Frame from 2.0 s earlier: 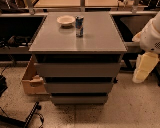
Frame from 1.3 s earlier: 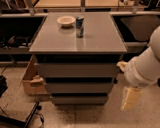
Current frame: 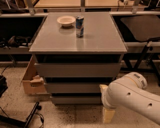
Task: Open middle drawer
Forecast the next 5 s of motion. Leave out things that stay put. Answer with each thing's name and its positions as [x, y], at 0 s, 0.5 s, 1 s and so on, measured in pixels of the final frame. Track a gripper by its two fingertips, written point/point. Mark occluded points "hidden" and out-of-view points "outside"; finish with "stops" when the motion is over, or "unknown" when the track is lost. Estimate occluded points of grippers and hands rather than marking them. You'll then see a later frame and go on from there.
gray middle drawer: [79, 87] [79, 87] [79, 87] [79, 87] [79, 87] [79, 87] [79, 87] [79, 88] [79, 91] [78, 93] [78, 93]
robot gripper: [100, 86]/[106, 122] [96, 87]/[102, 121] [94, 87]/[101, 117] [94, 85]/[101, 111] [96, 81]/[101, 105] [96, 80]/[99, 101] [96, 82]/[98, 101] [98, 87]/[99, 99] [101, 93]/[102, 100] [103, 97]/[104, 102] [103, 97]/[104, 102]

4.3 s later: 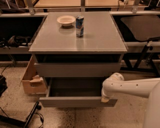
robot gripper: [102, 97]/[104, 102] [103, 97]/[104, 102] [103, 95]/[104, 106] [104, 93]/[104, 112] [106, 96]/[106, 117] [106, 100]/[108, 123] [106, 107]/[110, 127] [108, 107]/[111, 127] [110, 103]/[114, 127] [103, 90]/[107, 118] [98, 85]/[102, 112]

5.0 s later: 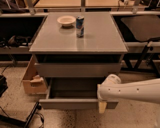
gray middle drawer: [78, 94] [78, 94] [78, 94] [79, 95] [79, 97] [79, 100] [78, 101] [78, 101] [78, 101] [78, 101] [78, 103]
robot gripper: [98, 85]/[102, 112] [99, 92]/[102, 114] [100, 95]/[102, 115] [103, 97]/[104, 118] [105, 103]/[106, 119] [106, 111]/[107, 120] [107, 112]/[108, 119] [107, 112]/[108, 119] [107, 109]/[108, 122] [107, 108]/[109, 125] [109, 113]/[110, 126]

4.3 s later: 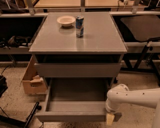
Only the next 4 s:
gray middle drawer: [78, 101] [78, 102] [78, 104] [78, 106] stops
robot gripper: [107, 106]/[109, 125] [108, 112]/[110, 126] [110, 117]/[111, 127] [111, 123]/[112, 127] [112, 127]/[113, 127] [111, 126]/[113, 127] [111, 120]/[113, 127] [114, 116]/[117, 127] [130, 103]/[134, 127]

